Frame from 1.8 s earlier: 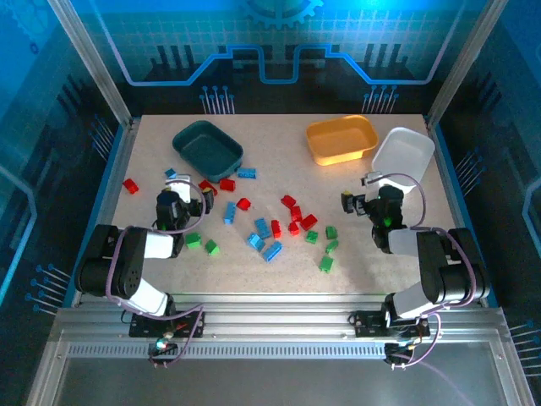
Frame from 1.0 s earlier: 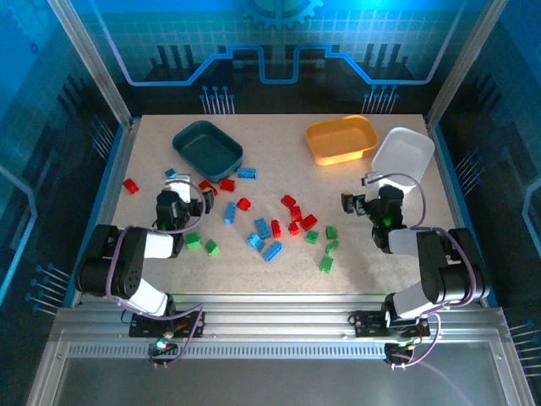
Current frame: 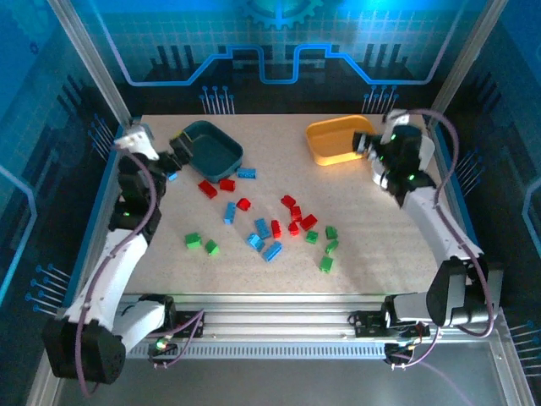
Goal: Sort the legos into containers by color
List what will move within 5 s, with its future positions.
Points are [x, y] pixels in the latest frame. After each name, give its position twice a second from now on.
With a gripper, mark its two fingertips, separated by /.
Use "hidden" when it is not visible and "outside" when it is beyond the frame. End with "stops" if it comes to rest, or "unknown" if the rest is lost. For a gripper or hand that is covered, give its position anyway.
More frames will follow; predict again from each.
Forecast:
dark teal container: [208, 151] [208, 151] [208, 151] [208, 151] [208, 151] [219, 151] [232, 151] [236, 151] [236, 151] [242, 149] [250, 146]
orange container: [341, 140] [341, 140] [341, 140] [341, 140] [338, 144] [321, 144] [301, 142] [297, 142] [297, 142] [298, 145] [301, 149]
white container: [402, 160] [402, 160] [402, 160] [402, 160] [396, 162] [374, 154] [349, 143] [344, 141] [344, 142] [347, 148] [353, 157]
long blue lego brick: [247, 173] [247, 173] [247, 173] [247, 173] [247, 173] [252, 175] [257, 178] stops
robot's left gripper: [149, 144]/[180, 134] [181, 132]/[192, 121] [229, 145]/[241, 136] [228, 151]/[240, 143] [235, 154]/[247, 148] [252, 152]/[263, 150] [264, 158]/[278, 159] [226, 145]/[243, 139] [220, 168]/[231, 162] [222, 161]/[225, 160] [225, 151]/[228, 151]
robot's right gripper: [361, 135]/[393, 137] [383, 144]/[398, 156] [369, 137]/[389, 151] [356, 149]/[376, 160] [356, 154]/[368, 161] [339, 157]/[350, 161] [316, 153]/[328, 155] [315, 154]/[329, 155] [316, 154]/[328, 156] [319, 156]/[325, 157] [324, 164]/[328, 165]

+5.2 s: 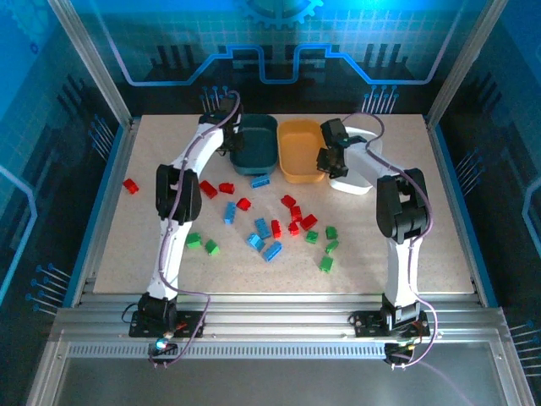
robot's left gripper: [230, 148]/[234, 148] [233, 151]/[237, 152] [227, 155]/[241, 158] [217, 166]/[233, 165] [217, 177]/[234, 173] [219, 185]/[236, 180] [222, 186]/[238, 181] [225, 188]/[245, 182] [214, 226]/[235, 214] [218, 235]/[238, 223] [217, 240]/[236, 228]
robot's right gripper: [324, 168]/[329, 170] [320, 162]/[338, 166] [352, 145]/[363, 149] [337, 142]/[352, 148] [331, 129]/[347, 135] [318, 124]/[332, 132] [316, 126]/[330, 134] [329, 123]/[347, 130] [318, 209]/[337, 210] [324, 227]/[338, 227] [327, 230]/[337, 230]

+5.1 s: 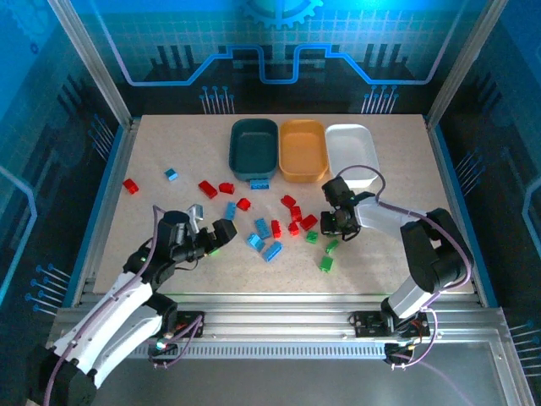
green lego brick: [331, 232] hidden hidden [350, 166] hidden [347, 169] [347, 169] hidden hidden [347, 169] hidden
red lego brick: [309, 222] [309, 222] [309, 222] [309, 222] [309, 222] [308, 221] [308, 220] hidden hidden hidden [305, 163]
robot's left gripper: [216, 241]/[235, 229] [214, 244]/[234, 232] [223, 236]/[244, 222] [234, 217]/[256, 204] [215, 219]/[237, 205] [214, 228]/[235, 213] [213, 227]/[235, 212] [211, 228]/[233, 213] [207, 215]/[230, 201] [207, 219]/[230, 204] [218, 209]/[240, 204]
robot's right gripper: [327, 229]/[335, 229] [329, 211]/[337, 211] [348, 156]/[355, 157] [343, 154]/[358, 157] [296, 204]/[315, 200] [304, 225]/[323, 219] [306, 226]/[322, 221] [309, 212]/[321, 209] [307, 163]/[319, 161] [298, 157]/[314, 155] [302, 164]/[319, 162]

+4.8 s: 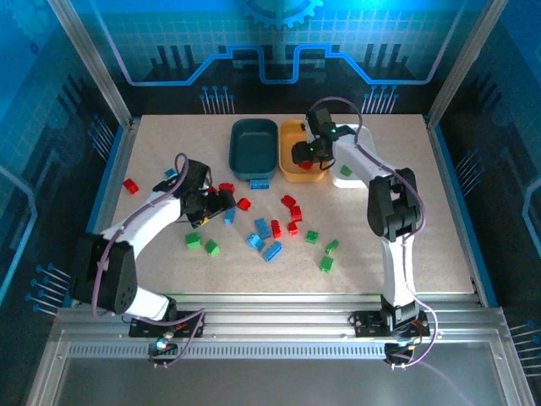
long blue lego brick: [230, 212] [230, 212] [229, 208] [234, 187] [244, 177] [254, 167] stops
robot's left gripper: [208, 219]/[231, 206] [218, 215]/[235, 214] [224, 212]/[229, 212] [236, 175]/[242, 174] [255, 156]/[260, 155] [249, 158]/[265, 156] [223, 200]/[249, 191] [215, 227]/[240, 216] [215, 227]/[239, 216] [224, 227]/[248, 216] [236, 225]/[261, 216]
robot's right gripper: [297, 158]/[314, 156] [304, 185]/[322, 184] [308, 195]/[325, 194] [315, 190]/[331, 190] [331, 187]/[353, 187] [329, 190]/[353, 189] [327, 244]/[349, 244] [319, 248]/[338, 251] [324, 239]/[330, 240] [349, 181]/[354, 182] [347, 160]/[359, 163]

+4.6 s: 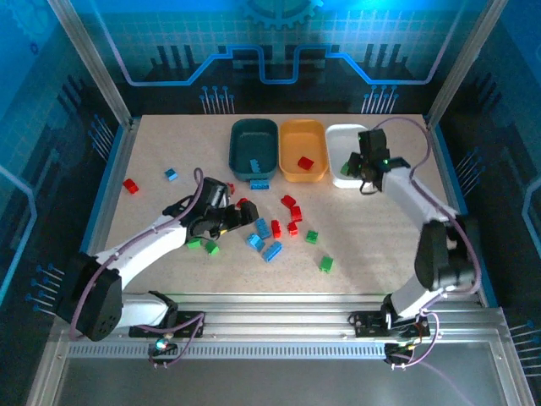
red lego brick: [296, 213] [296, 213] [296, 213] [296, 213] [300, 200] hidden [289, 164] stops
blue lego brick: [255, 242] [255, 242] [255, 242] [255, 242] [255, 242] [255, 242] [255, 242] [257, 242] [257, 242] [248, 241] [248, 170]
robot's left gripper: [230, 225]/[254, 216] [237, 225]/[262, 216] [234, 223]/[259, 213] [224, 230]/[249, 219] [218, 229]/[243, 216] [237, 242]/[260, 225] [244, 248]/[265, 232] [249, 246]/[262, 237] [252, 243]/[260, 237] [242, 240]/[251, 236] [243, 168]/[252, 164]
robot's right gripper: [356, 166]/[360, 168] [346, 157]/[360, 161] [296, 189]/[314, 186] [290, 216]/[303, 213] [298, 197]/[306, 196] [303, 157]/[311, 156] [300, 156]/[316, 155] [311, 174]/[328, 174] [316, 181]/[334, 181] [318, 181]/[336, 180] [347, 184]/[364, 186]

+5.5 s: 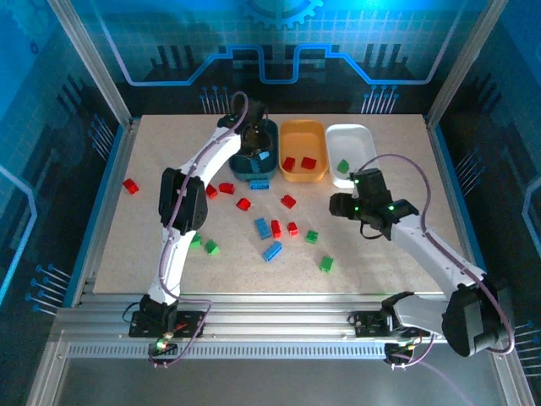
small red lego brick: [292, 228] [292, 228] hidden hidden hidden [301, 159] stops
green lego brick: [312, 237] [312, 237] [312, 237] [312, 237] [312, 237] [312, 237] [312, 237] [311, 236] hidden hidden [349, 156]
green lego brick: [211, 247] [211, 247] [206, 253] [200, 259] [197, 263] stops
robot's left gripper: [255, 152]/[265, 148] [245, 151]/[269, 140] [223, 229]/[245, 215] [226, 221]/[247, 206] [210, 206]/[231, 190] [206, 208]/[227, 192] [218, 216]/[235, 199] [221, 222]/[237, 204] [222, 224]/[238, 206] [246, 216]/[263, 200] [233, 213]/[251, 197]
robot's right gripper: [335, 203]/[353, 205] [295, 213]/[311, 210] [286, 229]/[299, 224] [291, 228]/[297, 225] [298, 165]/[305, 163] [297, 154]/[311, 152] [302, 182]/[322, 180] [301, 238]/[319, 237] [303, 232]/[311, 231] [340, 159]/[347, 160] [344, 155]/[358, 159]

